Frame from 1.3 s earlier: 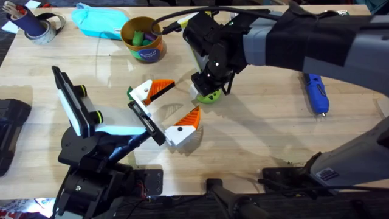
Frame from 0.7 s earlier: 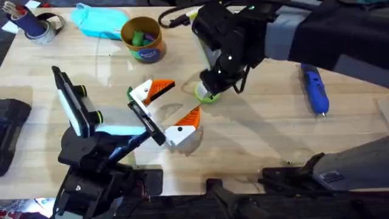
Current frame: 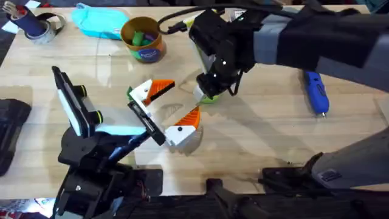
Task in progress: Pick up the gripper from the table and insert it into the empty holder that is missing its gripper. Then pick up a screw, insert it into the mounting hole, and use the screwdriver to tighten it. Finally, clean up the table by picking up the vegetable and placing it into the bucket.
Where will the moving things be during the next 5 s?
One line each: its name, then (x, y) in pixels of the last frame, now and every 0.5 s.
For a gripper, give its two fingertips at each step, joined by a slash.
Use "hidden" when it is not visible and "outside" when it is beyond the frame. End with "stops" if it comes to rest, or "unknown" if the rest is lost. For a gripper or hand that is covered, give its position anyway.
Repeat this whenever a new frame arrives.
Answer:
small black screw: hidden hidden hidden hidden (196, 58) (163, 74) (153, 83) (146, 91) (146, 91) hidden hidden
robot's right gripper: (204, 96)/(213, 91) (205, 100)/(214, 95) (210, 98)/(210, 98) (213, 97)/(213, 97) (198, 54)/(198, 54) (164, 68)/(164, 68) (143, 82)/(143, 82) (144, 84)/(144, 84) stops

